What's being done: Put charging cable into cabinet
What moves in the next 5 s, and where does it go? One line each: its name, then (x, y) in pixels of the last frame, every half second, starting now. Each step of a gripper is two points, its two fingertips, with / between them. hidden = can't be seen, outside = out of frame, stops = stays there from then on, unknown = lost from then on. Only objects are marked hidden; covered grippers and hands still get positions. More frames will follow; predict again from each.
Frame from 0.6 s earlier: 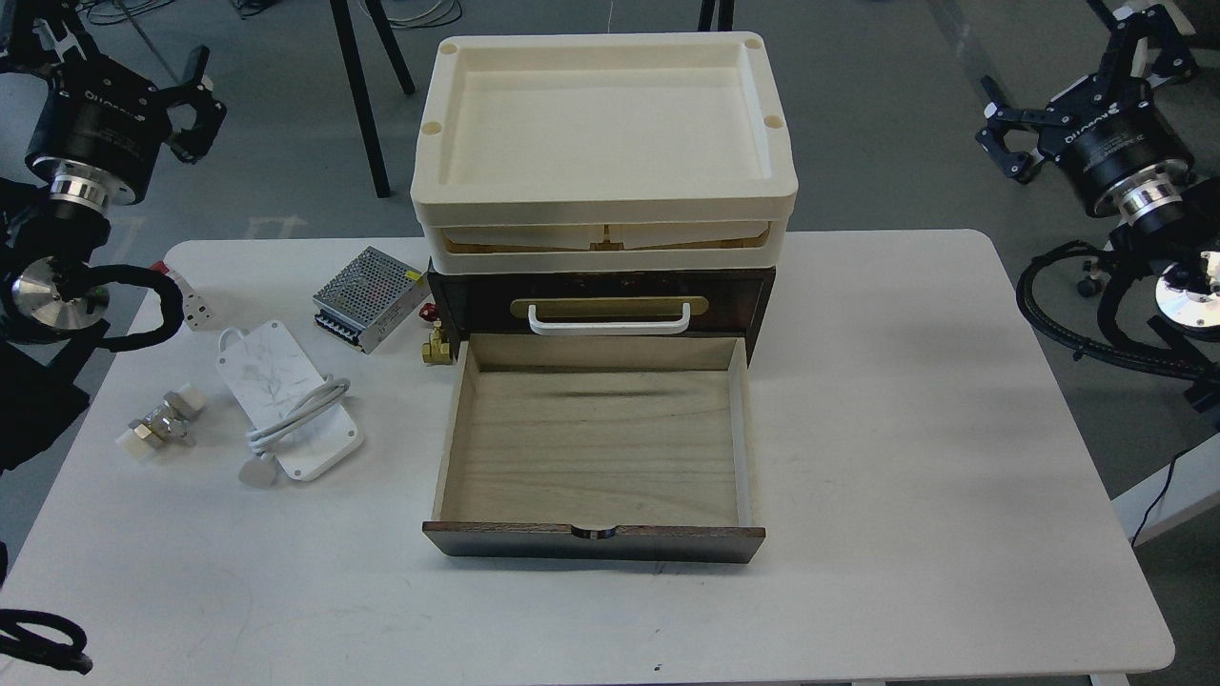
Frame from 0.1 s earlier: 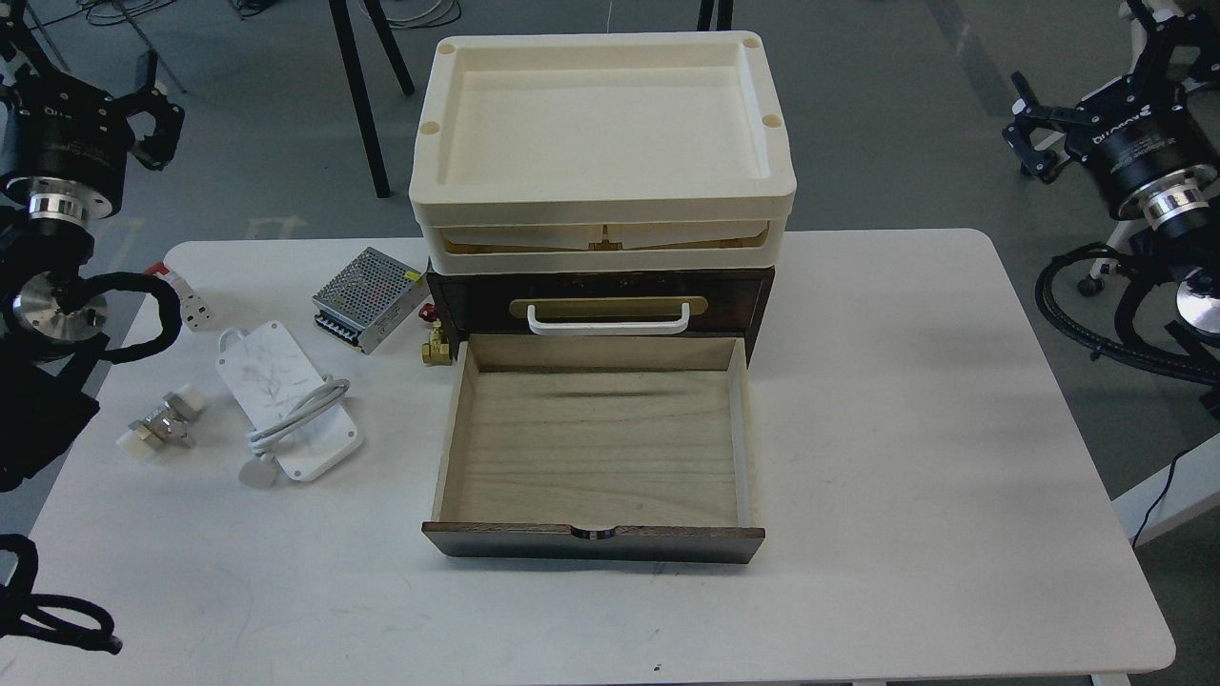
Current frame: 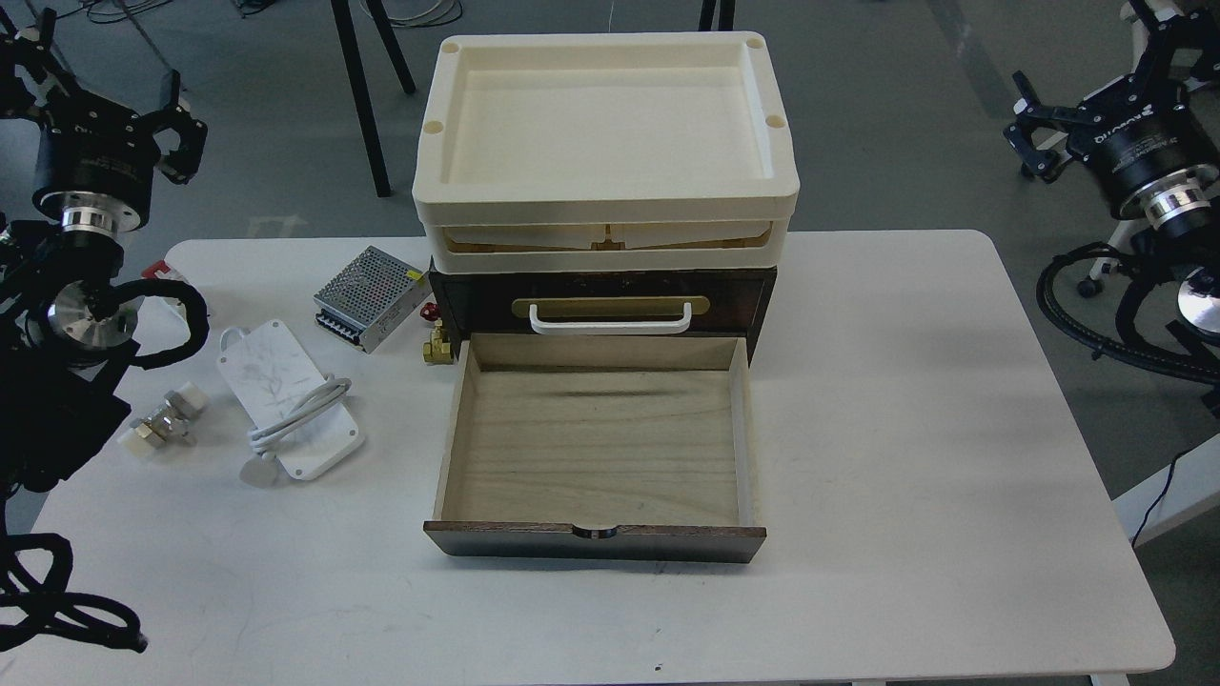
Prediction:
white power strip with coiled cable: (290, 402) (290, 402) (290, 402) (290, 402) (290, 402) (287, 395) (324, 378) (489, 392) (542, 409) (557, 429) (579, 452)
robot's left gripper: (78, 25)/(188, 78) outside/(359, 0) (290, 390)/(236, 355) (320, 410)/(272, 376) (322, 412)/(282, 388) (304, 410)/(304, 410) (293, 363)/(293, 363) (503, 370)/(503, 370) (529, 399)/(529, 399) (549, 411)/(534, 402) (563, 366)/(528, 358)
robot's right gripper: (1135, 4)/(1027, 74) (1135, 10)/(1028, 79) (1147, 28)/(1040, 95) (1158, 39)/(1051, 105) (1168, 52)/(1059, 115) (1175, 53)/(1065, 116) (1211, 48)/(1097, 111) outside/(1161, 120) stops

